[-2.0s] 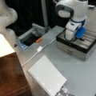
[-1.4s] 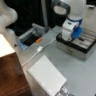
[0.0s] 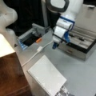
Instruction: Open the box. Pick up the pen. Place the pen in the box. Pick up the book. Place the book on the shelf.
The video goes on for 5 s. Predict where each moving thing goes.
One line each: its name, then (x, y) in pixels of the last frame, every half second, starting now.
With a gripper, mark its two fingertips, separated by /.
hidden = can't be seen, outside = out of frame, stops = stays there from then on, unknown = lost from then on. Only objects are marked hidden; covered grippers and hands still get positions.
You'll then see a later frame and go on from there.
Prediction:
gripper: (54, 49)/(57, 47) (54, 50)/(53, 51) (53, 53)/(51, 56) (51, 53)/(49, 57) (51, 53)/(49, 57) (51, 57)/(50, 61) (50, 57)/(49, 61) (50, 56)/(48, 61) (50, 58)/(48, 60) (49, 59)/(49, 59) (50, 58)/(50, 58)

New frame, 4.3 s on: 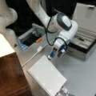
white spiral notebook: (48, 76) (48, 76) (48, 76) (48, 76) (48, 76) (48, 76) (48, 76) (48, 76) (49, 77) (50, 76) (51, 72)
gripper: (49, 59)/(49, 59) (50, 58)/(50, 58) (51, 57)/(50, 59) (51, 56)/(49, 60) (48, 58)/(46, 63) (46, 60)/(44, 64) (46, 60)/(44, 65) (45, 62)/(44, 64) (46, 64)/(45, 64) (47, 63)/(47, 64) (48, 58)/(47, 58)

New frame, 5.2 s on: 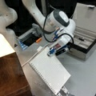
white spiral notebook: (51, 70) (48, 63) (43, 52) (37, 41) (31, 40) (25, 38) (17, 43) (9, 48) (4, 53) (2, 57) (1, 61)
gripper: (48, 56)/(48, 56) (47, 49)/(47, 50) (44, 33)/(44, 33) (40, 27)/(39, 28) (36, 23)/(35, 23) (30, 24)/(29, 24) (23, 28)/(22, 28) (14, 33)/(14, 33) (5, 38)/(5, 38) outside outside

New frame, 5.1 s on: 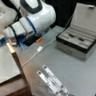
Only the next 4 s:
gripper: outside outside outside (5, 44)/(6, 45) (25, 29)/(24, 32) (35, 28)/(39, 29) (43, 33)/(52, 29) (44, 39)/(54, 32) (44, 41)/(54, 34)

